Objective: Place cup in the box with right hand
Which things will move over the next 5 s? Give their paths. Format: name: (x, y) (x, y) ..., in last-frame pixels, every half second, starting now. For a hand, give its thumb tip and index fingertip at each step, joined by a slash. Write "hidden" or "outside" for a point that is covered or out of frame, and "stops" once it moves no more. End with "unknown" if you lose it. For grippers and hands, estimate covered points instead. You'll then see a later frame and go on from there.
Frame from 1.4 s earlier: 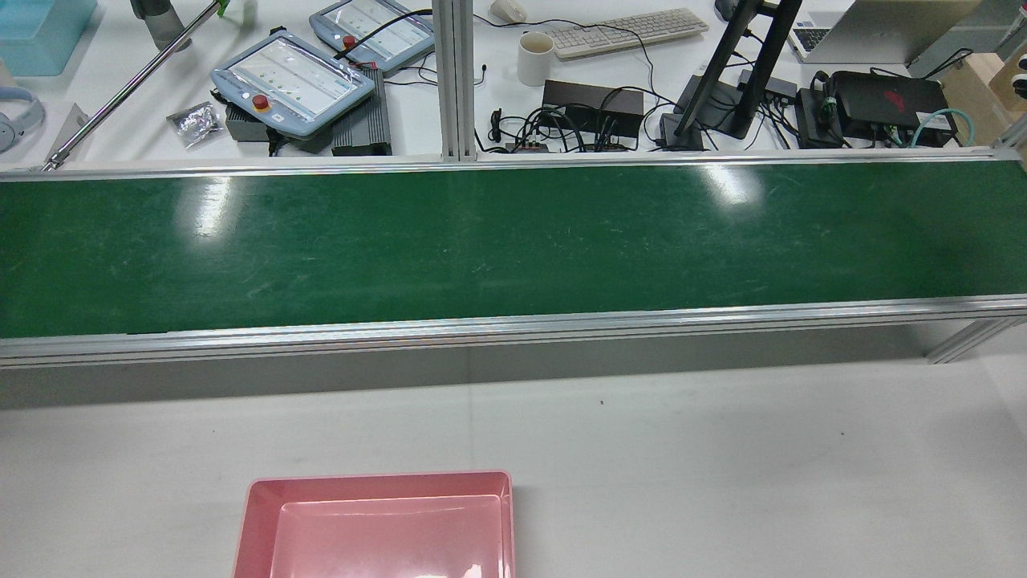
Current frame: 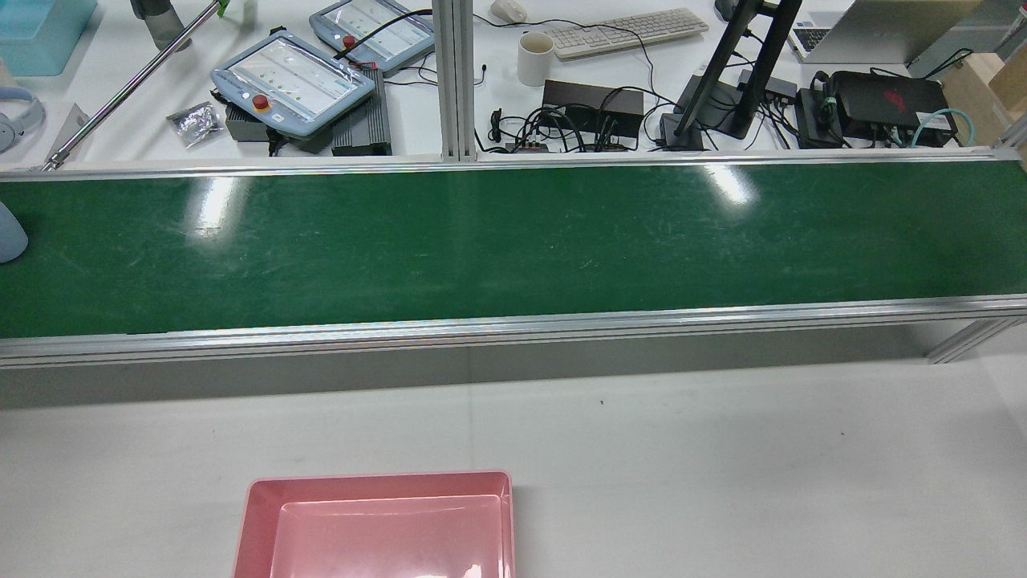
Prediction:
light blue plastic cup: (3, 226) (21, 213) (57, 212) (105, 210) (149, 208) (191, 207) (232, 206) (275, 204) (314, 202) (358, 201) (401, 200)
robot hand: outside outside outside outside outside (984, 116)/(934, 60) (864, 156)/(829, 92) (804, 155)/(780, 112) (780, 170)/(757, 124) (775, 180)/(751, 124) (755, 198)/(732, 139)

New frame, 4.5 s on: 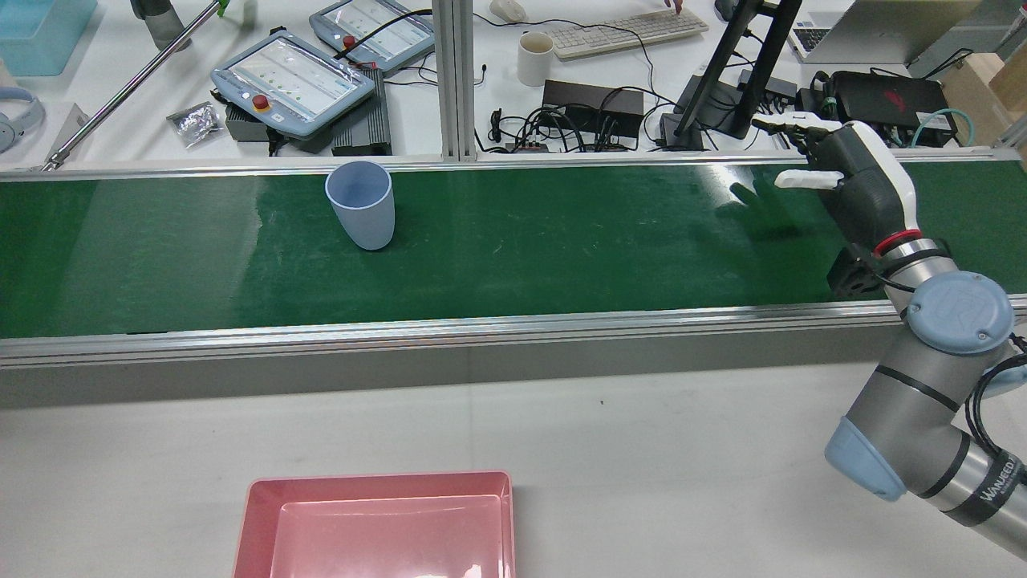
light blue plastic cup: (363, 201) (405, 200) (446, 199) (487, 198) (529, 198) (571, 197) (612, 196) (653, 195) (694, 194) (727, 194) (751, 193)
robot hand: (775, 181)/(751, 124) (754, 198)/(732, 139) (745, 202)/(725, 147) (735, 209)/(717, 158) (735, 211)/(718, 162) (737, 210)/(721, 162) (736, 210)/(720, 162) (734, 209)/(718, 160) (731, 210)/(716, 159) (729, 215)/(725, 159) (735, 211)/(736, 157)

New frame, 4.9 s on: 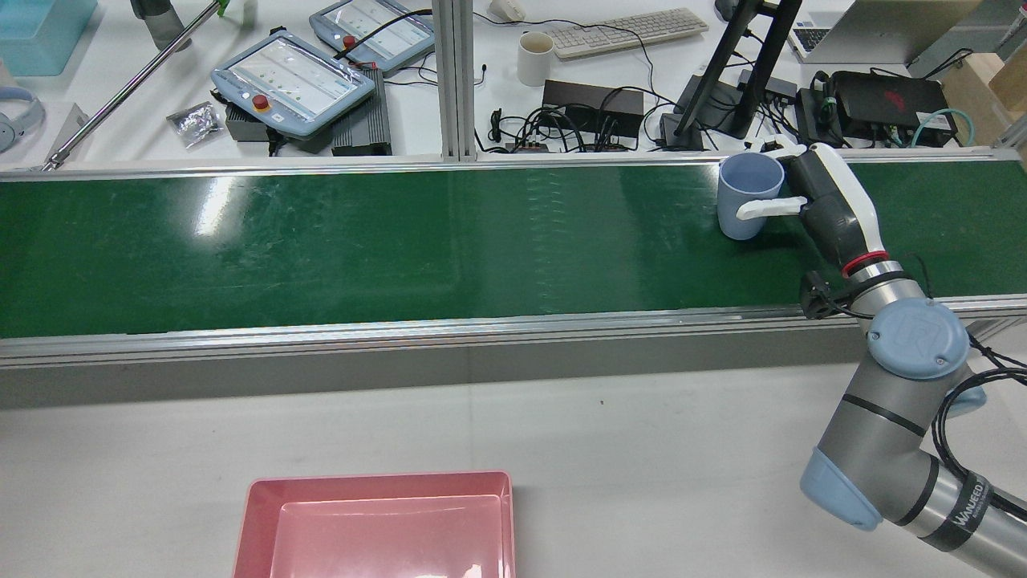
light blue plastic cup: (749, 194) (756, 185) (755, 165) (613, 281) (475, 445) (445, 487) (454, 518) (463, 549) (472, 576) stops
robot hand: (737, 214)/(737, 159) (731, 200)/(732, 146) (729, 192)/(720, 122) (591, 340)/(563, 237) (454, 510)/(434, 404) (438, 545)/(408, 449) (513, 450)/(481, 365) (590, 351)/(557, 278) (678, 252)/(644, 191) (863, 158)/(828, 107) (1014, 82)/(977, 39)

